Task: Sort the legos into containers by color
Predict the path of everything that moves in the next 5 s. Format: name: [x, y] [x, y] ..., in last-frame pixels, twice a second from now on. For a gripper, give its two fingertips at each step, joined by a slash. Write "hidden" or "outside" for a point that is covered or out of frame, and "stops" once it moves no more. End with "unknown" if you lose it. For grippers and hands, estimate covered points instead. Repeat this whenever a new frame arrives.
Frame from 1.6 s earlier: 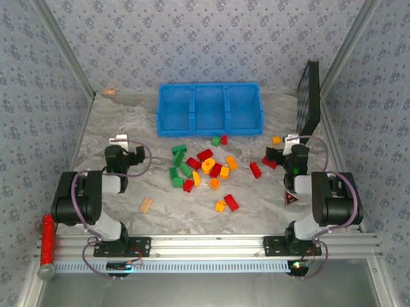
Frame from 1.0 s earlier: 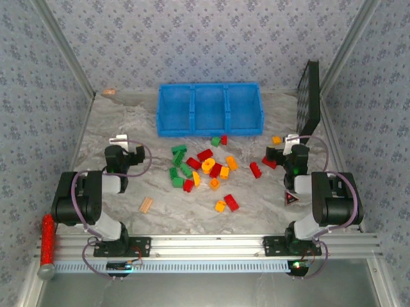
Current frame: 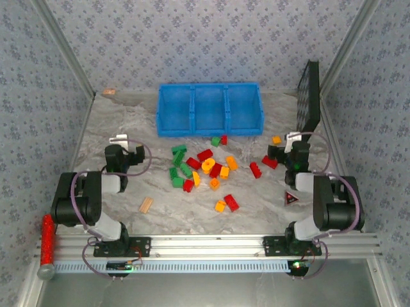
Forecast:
red rectangular brick: [270, 162] [270, 162] [270, 162] [270, 162] [271, 164] [268, 152] [260, 131] [244, 114] [242, 120] stops
robot's left gripper: [117, 148]/[138, 146] [110, 99]/[136, 101] [134, 118]/[158, 126] [135, 121]/[159, 130] [134, 124]/[157, 133] [132, 124]/[156, 133] [131, 123]/[155, 132] [126, 125]/[151, 134] [125, 127]/[150, 136] stops
robot's right gripper: [274, 145]/[295, 146] [281, 132]/[300, 144] [268, 151]/[285, 163] [264, 156]/[280, 166] [267, 159]/[279, 166] [266, 160]/[278, 165] [254, 123]/[267, 126] [239, 111]/[251, 111] [237, 119]/[248, 119] stops

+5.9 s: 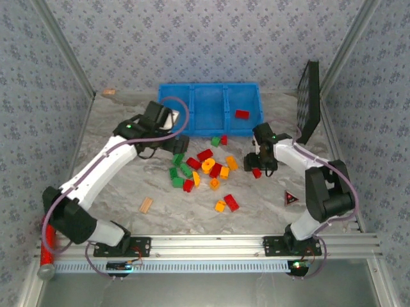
long yellow brick: [231, 162] [231, 162] [231, 162] [230, 161] [224, 157] [201, 144] [179, 131] [172, 125] [174, 125] hidden hidden
robot's left gripper: [160, 136]/[183, 143] [210, 150]/[229, 152] [225, 161]/[240, 161] [228, 164]/[236, 165] [221, 151]/[228, 152] [180, 107]/[187, 107] [165, 121]/[171, 120] [167, 128]/[178, 126] [167, 121]/[181, 118] [159, 105]/[174, 101] [143, 115]/[159, 110]
robot's right gripper: [249, 168]/[264, 168] [256, 175]/[272, 178] [261, 180]/[277, 186] [261, 181]/[276, 187] [260, 179]/[276, 185] [248, 164]/[265, 168] [214, 136]/[230, 138] [188, 147]/[203, 145] [178, 152]/[193, 150] [174, 158]/[188, 157] [171, 159]/[184, 159]

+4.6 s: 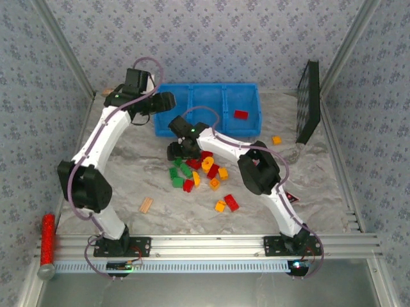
long green brick: [178, 159] [178, 161] hidden hidden hidden hidden hidden hidden hidden [205, 125] [205, 125]
red rectangular brick: [193, 164] [192, 164] [197, 173] [201, 175] [201, 175] [201, 175] hidden hidden hidden [201, 175] hidden
robot's left gripper: [156, 107]/[171, 102] [140, 117]/[157, 112] [132, 122]/[149, 117] [129, 144]/[147, 139] [158, 179]/[175, 176] [182, 197]/[201, 201] [201, 197]/[219, 205] [209, 202]/[224, 213] [214, 203]/[226, 212] [215, 203]/[222, 208] [213, 200]/[219, 204]
robot's right gripper: [173, 158]/[187, 157] [172, 161]/[184, 160] [185, 165]/[190, 164] [202, 142]/[206, 141] [205, 121]/[210, 120] [206, 122]/[212, 120] [204, 126]/[212, 124] [208, 110]/[217, 108] [229, 121]/[240, 119] [255, 138]/[267, 138] [259, 144]/[271, 145]

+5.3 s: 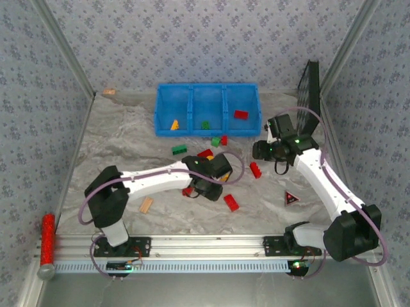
robot's left gripper: [208, 191]/[215, 194] [184, 149]/[191, 151] [174, 121]/[181, 121] [177, 117]/[184, 117] [173, 118]/[185, 118] [167, 106]/[181, 106] [123, 110]/[140, 106] [99, 120]/[118, 113] [98, 121]/[119, 116] stops
robot's right gripper: [257, 152]/[269, 153] [234, 168]/[246, 167] [191, 184]/[199, 173] [171, 191]/[176, 178] [172, 195]/[176, 183] [172, 189]/[175, 180] [171, 188]/[174, 180] [173, 189]/[175, 182] [174, 193]/[176, 183] [172, 191]/[175, 180] [174, 186]/[178, 175]

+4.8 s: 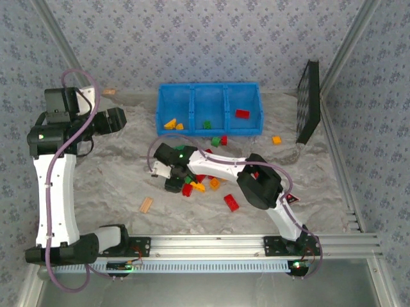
robot's left gripper: [100, 121]/[121, 116] [103, 120]/[123, 116] [104, 120]/[125, 116] [105, 119]/[125, 115] [105, 119]/[125, 114] [111, 136]/[130, 131] [150, 167]/[168, 166] [176, 170]/[191, 174] [188, 170]/[201, 175] [190, 173]/[202, 178] [192, 175]/[202, 178]
robot's right gripper: [173, 187]/[176, 176] [179, 187]/[183, 175] [182, 184]/[186, 169] [183, 181]/[189, 167] [185, 179]/[188, 172] [190, 147]/[195, 143] [200, 108]/[206, 105] [203, 117]/[209, 114] [203, 122]/[214, 116] [216, 104]/[228, 100] [241, 122]/[254, 118]

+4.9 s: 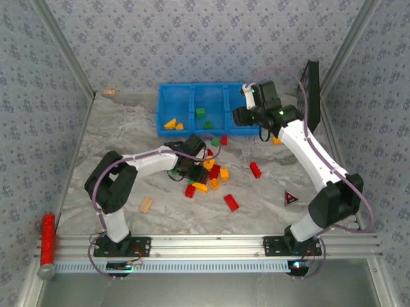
long green brick: [195, 177] [194, 178] [192, 178] [189, 178] [187, 180] hidden hidden [183, 171] [197, 126] [211, 112] hidden
red rectangular brick: [204, 177] [202, 177] [197, 177] [194, 178] stops
robot's left gripper: [192, 175]/[202, 178] [191, 175]/[200, 177] [185, 177]/[195, 179] [179, 179]/[192, 180] [179, 178]/[191, 179] [179, 183]/[190, 183] [181, 184]/[186, 184] [180, 179]/[184, 180] [193, 133]/[197, 133] [207, 120]/[211, 120] [211, 122]/[215, 123]
robot's right gripper: [237, 115]/[250, 111] [249, 139]/[262, 136] [248, 149]/[261, 147] [246, 151]/[259, 149] [244, 152]/[257, 151] [245, 154]/[257, 152] [245, 159]/[258, 158] [233, 183]/[246, 180] [224, 197]/[238, 192] [227, 202]/[240, 196] [233, 199]/[239, 196]

